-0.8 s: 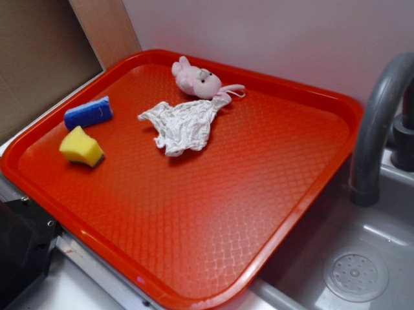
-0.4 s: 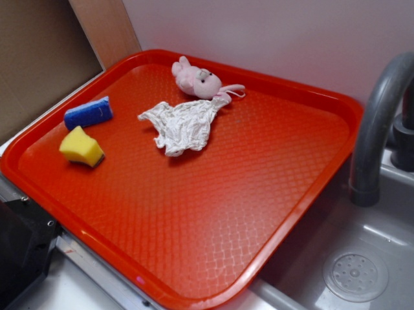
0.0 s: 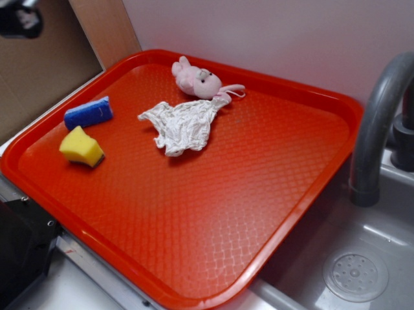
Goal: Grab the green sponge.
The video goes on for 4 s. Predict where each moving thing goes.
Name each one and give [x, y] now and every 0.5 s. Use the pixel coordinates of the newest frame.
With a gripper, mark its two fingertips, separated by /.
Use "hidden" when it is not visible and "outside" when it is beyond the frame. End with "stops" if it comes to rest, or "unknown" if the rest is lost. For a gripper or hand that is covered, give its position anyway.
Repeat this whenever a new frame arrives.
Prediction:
yellow sponge with green pad: [82, 147] [82, 147] [82, 147] [82, 147] [82, 147] [82, 147] [77, 130] [70, 108] [54, 83]
robot's right gripper: outside/[24, 12] [2, 41]/[67, 32] [25, 87]/[75, 63] [58, 120]/[91, 91] [67, 138]/[103, 107] [72, 150]/[109, 121] [83, 147]/[109, 127] [71, 115]/[97, 101] [61, 75]/[93, 71]

